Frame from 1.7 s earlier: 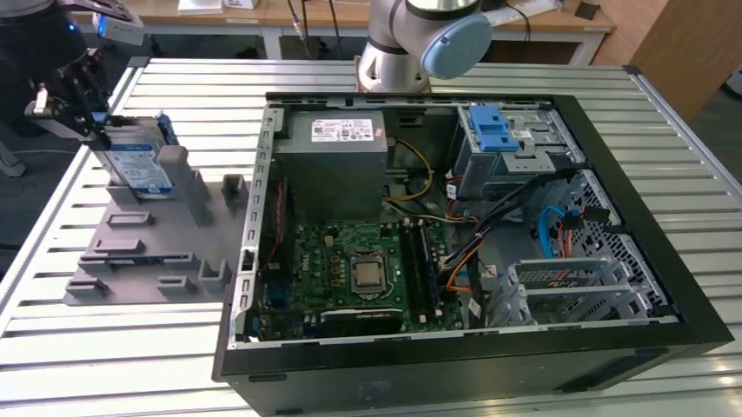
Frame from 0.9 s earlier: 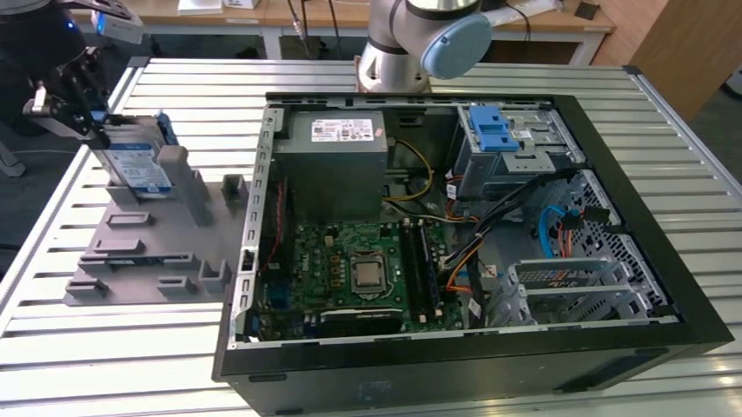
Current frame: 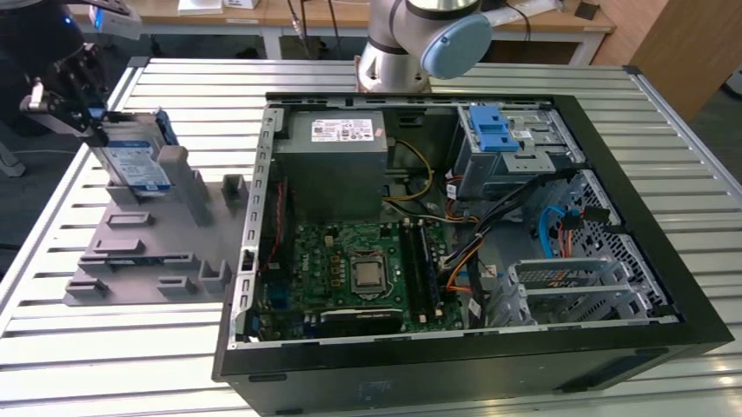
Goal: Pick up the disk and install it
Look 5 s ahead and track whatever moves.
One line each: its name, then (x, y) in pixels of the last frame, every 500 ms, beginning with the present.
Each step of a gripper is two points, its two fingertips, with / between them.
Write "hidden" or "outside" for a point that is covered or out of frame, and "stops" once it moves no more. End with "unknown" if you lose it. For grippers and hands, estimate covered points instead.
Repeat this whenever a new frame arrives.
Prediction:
hard disk in blue caddy: (139, 155) (138, 154) (137, 152) (136, 150) (136, 148) (135, 147) (134, 146) (134, 145) (133, 144) stops
gripper: (109, 135)/(101, 149) (108, 134)/(100, 147) (107, 132)/(99, 146) (106, 130)/(98, 144) (105, 129)/(97, 142) (104, 127)/(96, 141) (103, 125)/(95, 139) (102, 124)/(94, 138) (101, 123)/(93, 137) stops

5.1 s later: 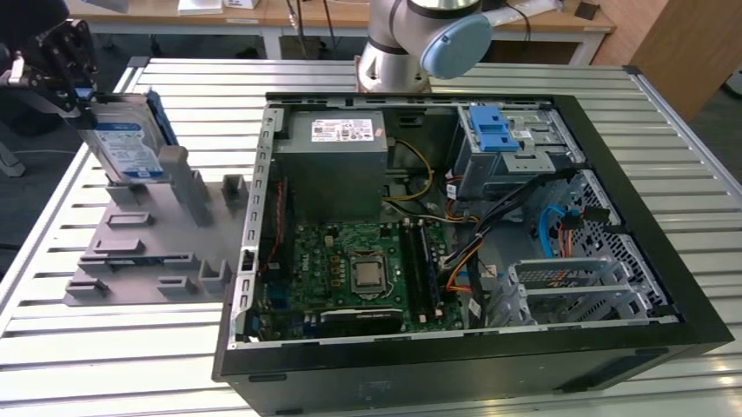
hard disk in blue caddy: (131, 139) (129, 136) (127, 134) (126, 131) (124, 128) (123, 125) (121, 121) (119, 118) (118, 116) stops
gripper: (98, 118)/(90, 132) (96, 115)/(88, 129) (94, 112)/(86, 126) (92, 109)/(84, 123) (90, 106)/(81, 119) (88, 102)/(79, 116) (86, 99)/(77, 113) (84, 96)/(74, 109) (82, 93)/(73, 107) (80, 90)/(71, 104) (78, 87)/(68, 100)

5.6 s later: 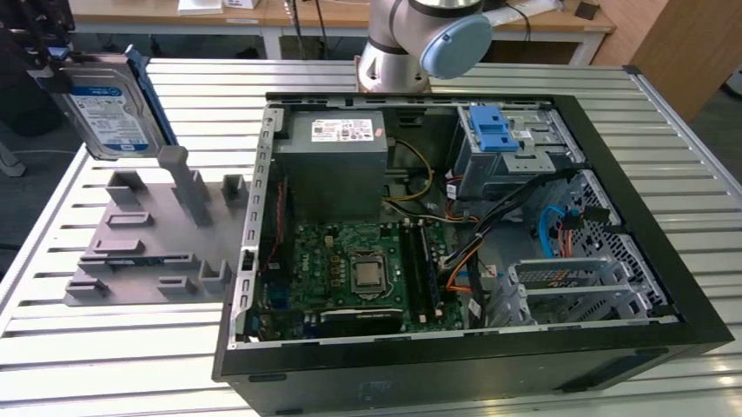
hard disk in blue caddy: (114, 108) (114, 107) (113, 105) (111, 101) (109, 98) (107, 94) (105, 91) (104, 88) (102, 85) (100, 81) (98, 78)
gripper: (76, 83)/(66, 96) (75, 82)/(65, 96) (75, 80)/(64, 94) (72, 76)/(62, 90) (70, 72)/(59, 86) (67, 68)/(56, 82) (65, 65)/(54, 78) (63, 62)/(52, 75) (61, 58)/(49, 72) (58, 54)/(47, 68) (55, 50)/(43, 63)

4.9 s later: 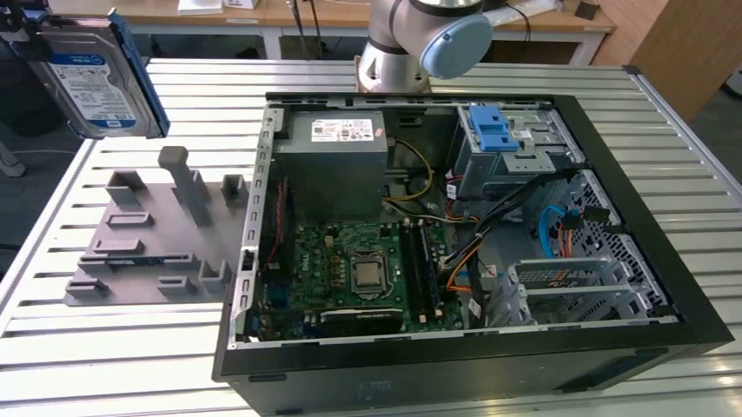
hard disk in blue caddy: (99, 79) (96, 74) (93, 69) (90, 64) (87, 59) (84, 54) (81, 49) (78, 43) (75, 38) (72, 32) (69, 27)
gripper: (56, 51)/(44, 64) (53, 46)/(41, 59) (49, 40)/(37, 53) (46, 35)/(33, 48) (42, 29)/(29, 42) (38, 23)/(25, 36) (34, 17)/(21, 30) (30, 10)/(16, 22) (26, 3)/(11, 16) outside/(7, 9) outside/(2, 2)

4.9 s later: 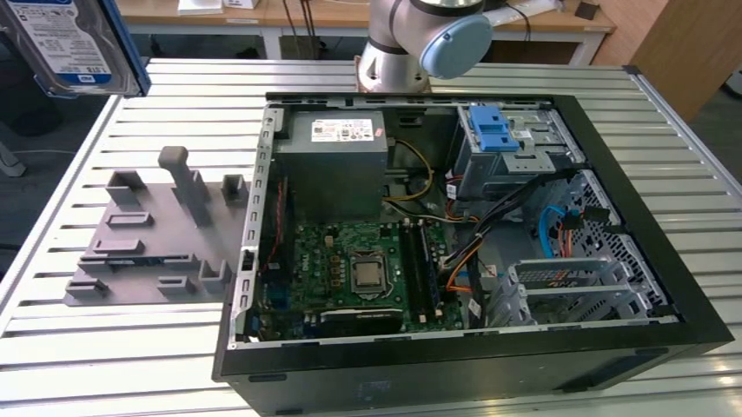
hard disk in blue caddy: (70, 28) (67, 23) (66, 24) (64, 26) (63, 29) (60, 32) (58, 36) (60, 38) (65, 40) (71, 42) (76, 42)
gripper: outside/(3, 3) outside outside outside outside outside outside outside outside (16, 1)/outside (21, 2)/(5, 15)

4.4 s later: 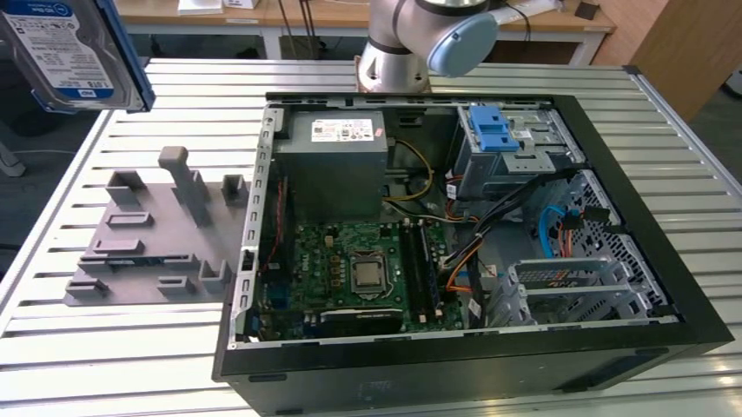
hard disk in blue caddy: (70, 42) (75, 42) (78, 41) (79, 41) (81, 40) (81, 41) (80, 44) (83, 48) (89, 50) (95, 51) (102, 52)
gripper: (14, 1)/outside (21, 1)/(4, 15) outside/(6, 13) outside/(6, 9) outside/(9, 10) outside/(10, 13) (23, 3)/(7, 17) (23, 6)/(6, 21) (32, 7)/(15, 22) (36, 8)/(20, 23) (46, 9)/(30, 24)

